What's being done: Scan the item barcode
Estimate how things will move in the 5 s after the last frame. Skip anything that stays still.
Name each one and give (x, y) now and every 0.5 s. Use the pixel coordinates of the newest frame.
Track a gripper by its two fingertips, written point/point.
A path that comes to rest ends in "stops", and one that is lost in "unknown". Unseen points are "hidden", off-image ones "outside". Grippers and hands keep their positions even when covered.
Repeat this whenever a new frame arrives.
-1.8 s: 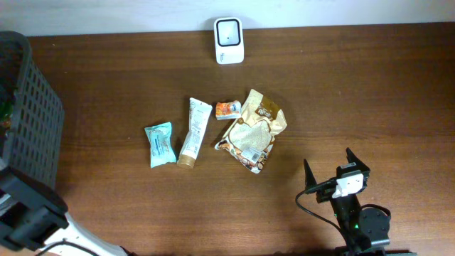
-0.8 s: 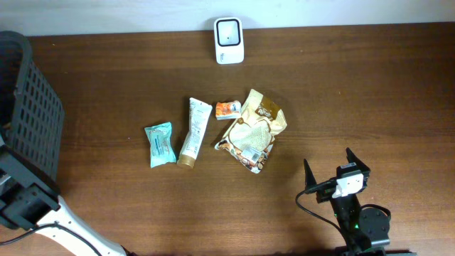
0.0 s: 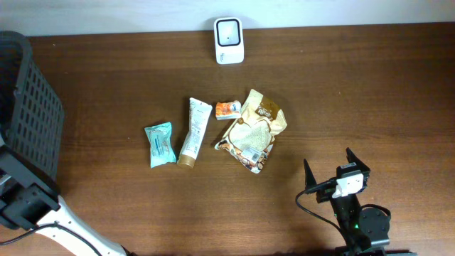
green-lidded jar: hidden hidden hidden hidden hidden hidden hidden hidden (266, 88) (295, 109) (299, 113)
robot's left gripper: outside/(2, 106) outside/(3, 101) outside/(1, 98) outside outside outside (71, 11)/(97, 7) (195, 56)/(217, 60) (256, 86)/(273, 94) (290, 102)/(306, 112) (290, 111)/(311, 125)

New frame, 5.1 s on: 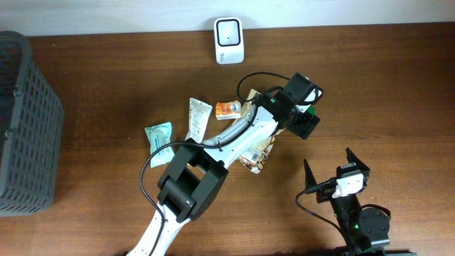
robot's left gripper: (289, 110)/(312, 126) (273, 90)/(301, 106) (223, 61)/(256, 71) (120, 79)/(154, 73) (116, 92)/(149, 85) (121, 88)/(154, 82) stops
robot's right gripper: (310, 157)/(347, 150) (310, 157)/(347, 150) (310, 157)/(347, 150) (310, 157)/(347, 150) (311, 156)/(348, 150) (302, 158)/(338, 146) (301, 130)/(337, 122) (288, 97)/(321, 94) (285, 103)/(318, 101) (287, 111)/(311, 107) (292, 115)/(310, 113)

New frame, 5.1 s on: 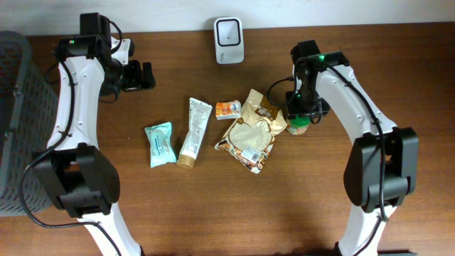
green-lidded jar: (298, 120) (292, 116) (295, 115) (297, 114) (297, 116) (297, 117) (293, 116) (271, 105) (249, 94) (243, 59) (238, 25)
robot's right gripper: (293, 116)/(311, 114) (290, 116)/(304, 105) (291, 116)/(305, 102) (289, 114)/(313, 97) (290, 111)/(309, 100) (293, 110)/(308, 103) (284, 104)/(298, 99) (251, 91)/(256, 89) (255, 91)/(258, 88) (242, 23)/(249, 23) (239, 17)/(251, 18)

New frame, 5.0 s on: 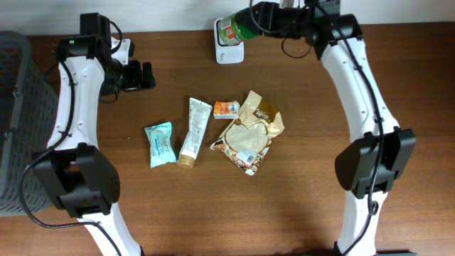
green-lidded jar: (238, 27) (231, 5) (231, 5) (233, 12) (231, 17) (232, 9) hidden (350, 79) (367, 100) (375, 102) (374, 101)
robot's right gripper: (238, 18)/(250, 20) (220, 12)/outside (225, 14)/outside (226, 27)/(226, 13) (226, 31)/(225, 17) (224, 25)/(224, 11) outside (344, 66)/(362, 65) (363, 99)/(379, 104) (370, 90)/(387, 96) (362, 89)/(392, 101)

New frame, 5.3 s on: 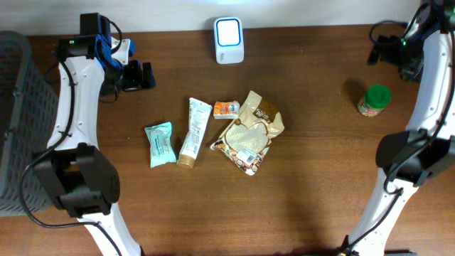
beige and brown grain pouch: (249, 133) (249, 133) (249, 133) (249, 133) (255, 142) (263, 154) (271, 166) (273, 169) (275, 171) (275, 174) (273, 178)
robot's left gripper: (121, 88)/(154, 83) (121, 88)/(154, 83) (126, 86)/(158, 80) (170, 85)/(198, 84) (180, 83)/(209, 85) (190, 86)/(217, 88) (201, 89)/(229, 93) (199, 87)/(227, 92) (197, 86)/(225, 87) stops
robot's right gripper: (369, 62)/(404, 75) (293, 79)/(320, 82) (291, 118)/(323, 118) (268, 118)/(291, 121) (270, 120)/(270, 120) (321, 137)/(321, 137) (300, 189)/(307, 190) (286, 147)/(308, 143) (268, 148)/(282, 139) (267, 155)/(269, 154) (280, 138)/(280, 138)

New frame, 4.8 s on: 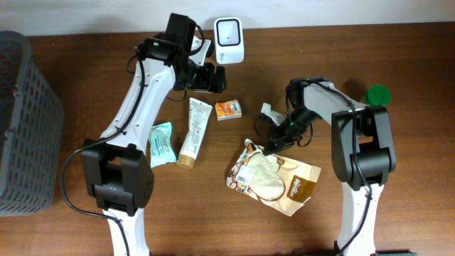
beige and brown grain pouch: (273, 178) (273, 178) (273, 178) (271, 188) (271, 171) (270, 155) (273, 151) (276, 151) (279, 151) stops
robot's left gripper: (196, 84)/(226, 85) (200, 86)/(229, 87) (177, 82)/(205, 78) (174, 83)/(203, 78) (178, 84)/(207, 80) (215, 102)/(218, 102) (233, 137)/(233, 137) (248, 144)/(248, 144) (242, 128)/(242, 128) (249, 130)/(249, 130) (255, 136)/(255, 136)
robot's right gripper: (268, 156)/(268, 156) (297, 131)/(303, 132) (265, 153)/(276, 145) (259, 164)/(259, 164) (279, 130)/(279, 130) (300, 126)/(304, 128) (300, 126)/(304, 128) (299, 128)/(306, 130) (301, 127)/(307, 129) (308, 138)/(319, 140) (300, 145)/(310, 148)

